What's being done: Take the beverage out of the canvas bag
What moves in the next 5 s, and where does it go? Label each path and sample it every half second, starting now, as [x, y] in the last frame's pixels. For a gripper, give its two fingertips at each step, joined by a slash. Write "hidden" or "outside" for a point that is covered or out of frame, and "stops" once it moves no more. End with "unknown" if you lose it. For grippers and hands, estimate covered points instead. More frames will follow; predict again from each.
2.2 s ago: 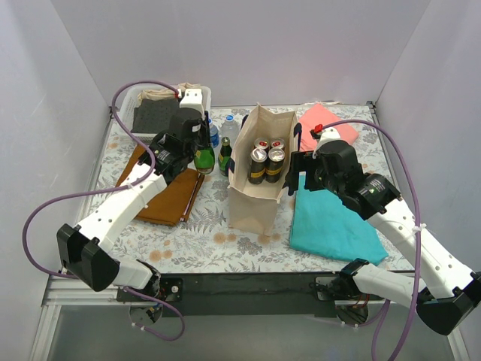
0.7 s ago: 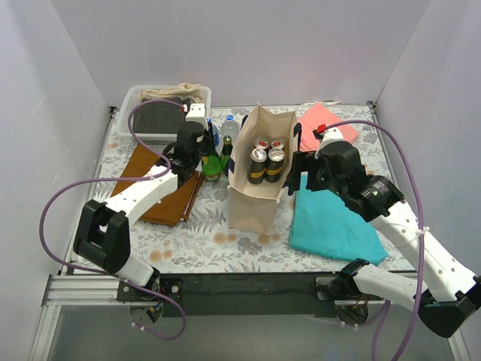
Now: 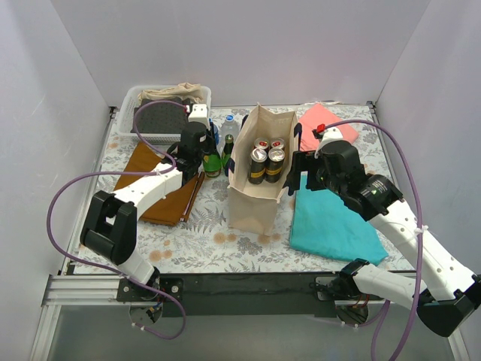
robot's left gripper: [208, 138]/[214, 137] [205, 134]/[215, 133] [200, 114]/[220, 114] [228, 96]/[247, 103] [250, 127]/[267, 135] [261, 134]/[278, 143] [261, 140]/[278, 149] [260, 141]/[277, 150] [257, 148]/[273, 156] [251, 153]/[269, 160] [250, 154]/[270, 163]
robot's right gripper: [289, 176]/[316, 173] [289, 176]/[316, 173] [288, 176]/[315, 173] [286, 185]/[311, 180] stops

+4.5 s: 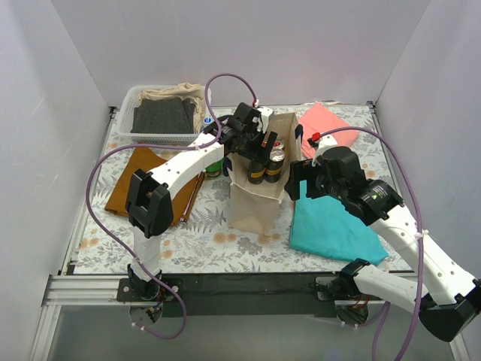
robot's left gripper: [251, 153]/[269, 160] [250, 154]/[269, 163] [251, 154]/[269, 162] [249, 152]/[268, 159] [251, 153]/[265, 159] [252, 154]/[264, 158] [251, 149]/[263, 154] [250, 148]/[263, 153] [253, 145]/[266, 150] [252, 147]/[265, 153] [250, 143]/[263, 149]

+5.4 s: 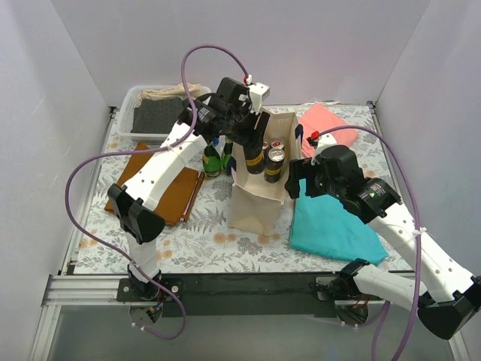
black and yellow can: [253, 154] [251, 143] [236, 130] [217, 118] [204, 122] [210, 140] [215, 158] [220, 172] [223, 175] [225, 174] [227, 173]
robot's left gripper: [250, 138]/[263, 145] [246, 126]/[260, 133] [227, 108]/[244, 114] [203, 102]/[221, 106] [191, 111]/[210, 112] [202, 131]/[220, 133] [208, 154]/[224, 156] [211, 161]/[226, 163] [214, 165]/[229, 166] [217, 166]/[232, 167] [219, 165]/[233, 167]

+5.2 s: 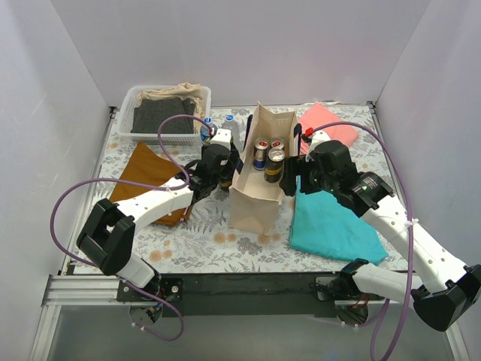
robot's left gripper: [219, 165]/[233, 167] [220, 164]/[234, 167] [220, 164]/[235, 167] [219, 161]/[237, 164] [213, 157]/[233, 160] [204, 152]/[226, 154] [194, 135]/[219, 136] [243, 110]/[266, 118] [264, 142]/[281, 150] [268, 145]/[287, 152] [270, 150]/[290, 157]
robot's right gripper: [281, 183]/[306, 178] [281, 183]/[306, 178] [281, 183]/[306, 178] [281, 183]/[306, 178] [281, 182]/[307, 178] [281, 182]/[307, 178] [282, 182]/[307, 177] [290, 177]/[317, 175] stops

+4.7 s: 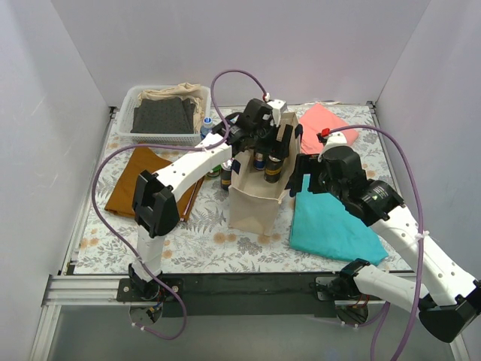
black and yellow can: [274, 165] [274, 165] [274, 165] [274, 165] [274, 165] [274, 165] [275, 165] [276, 164] [276, 160] [273, 154] [268, 146]
robot's left gripper: [270, 148]/[289, 155] [267, 148]/[288, 154] [268, 158]/[288, 163] [269, 155]/[286, 158] [270, 159]/[285, 161] [269, 159]/[284, 161] [269, 161]/[283, 164] [272, 156]/[286, 160] [271, 153]/[285, 157] [267, 138]/[282, 142] [264, 133]/[280, 138]

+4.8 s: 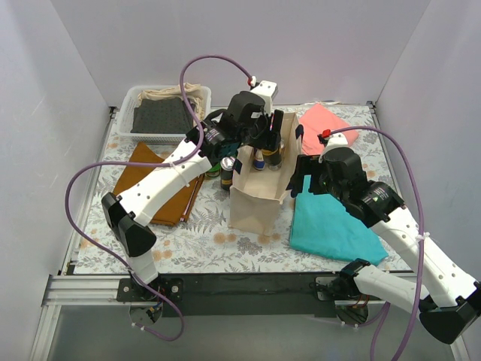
black and yellow can: [271, 150] [262, 139] [249, 131] [228, 134] [208, 136] [200, 150] [201, 168] [207, 171] [210, 176] stops
robot's left gripper: [265, 134]/[280, 138] [257, 126]/[274, 131] [237, 110]/[255, 114] [212, 108]/[231, 108] [192, 115]/[210, 115] [190, 134]/[207, 134] [193, 155]/[209, 156] [197, 156]/[213, 157] [202, 163]/[217, 165] stops

